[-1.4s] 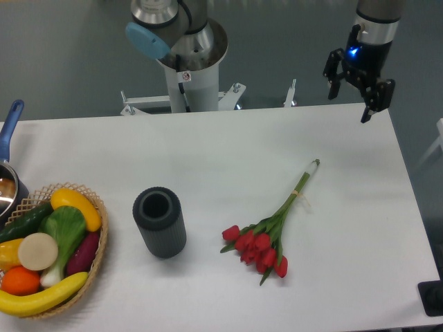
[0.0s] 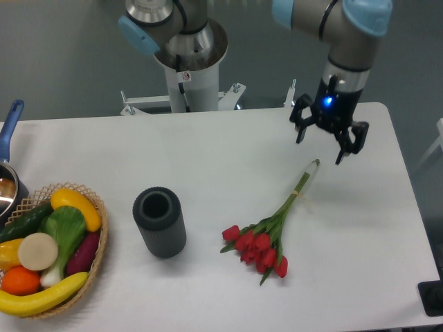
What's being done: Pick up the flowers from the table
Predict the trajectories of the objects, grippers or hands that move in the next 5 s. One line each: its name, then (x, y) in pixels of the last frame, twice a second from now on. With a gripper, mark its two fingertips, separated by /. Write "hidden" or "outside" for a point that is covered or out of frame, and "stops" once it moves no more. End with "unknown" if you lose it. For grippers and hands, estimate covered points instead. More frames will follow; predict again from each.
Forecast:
gripper: (337, 159)/(301, 140) (313, 189)/(280, 168) (305, 203)/(272, 184) (291, 216)/(260, 197) (290, 223)/(260, 203) (289, 224)/(258, 205) (286, 226)/(255, 208) (283, 225)/(258, 210) (279, 224)/(264, 215) (282, 223)/(272, 218) (281, 221)/(271, 216)

